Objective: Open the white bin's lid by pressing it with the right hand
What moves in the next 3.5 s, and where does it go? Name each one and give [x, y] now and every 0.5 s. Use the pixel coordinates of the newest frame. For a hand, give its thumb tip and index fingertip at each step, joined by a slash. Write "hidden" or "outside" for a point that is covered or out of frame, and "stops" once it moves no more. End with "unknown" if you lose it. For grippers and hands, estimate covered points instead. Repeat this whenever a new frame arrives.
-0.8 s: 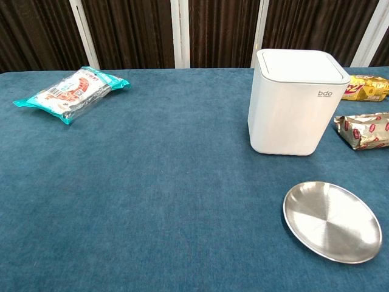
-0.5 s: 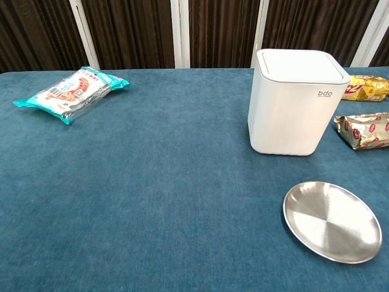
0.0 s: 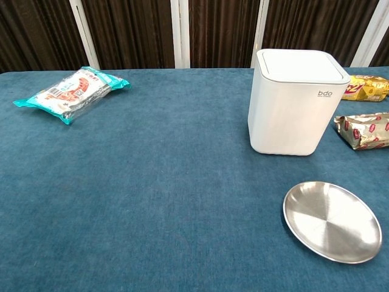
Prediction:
white bin lid: [301, 66] [301, 66] [301, 66] [301, 66] [301, 65] [300, 65] [299, 47] [299, 35]
right robot hand: outside outside [388, 82]/[354, 33] [371, 95]/[328, 43] [353, 110]/[307, 58] [343, 120]/[299, 71] outside outside

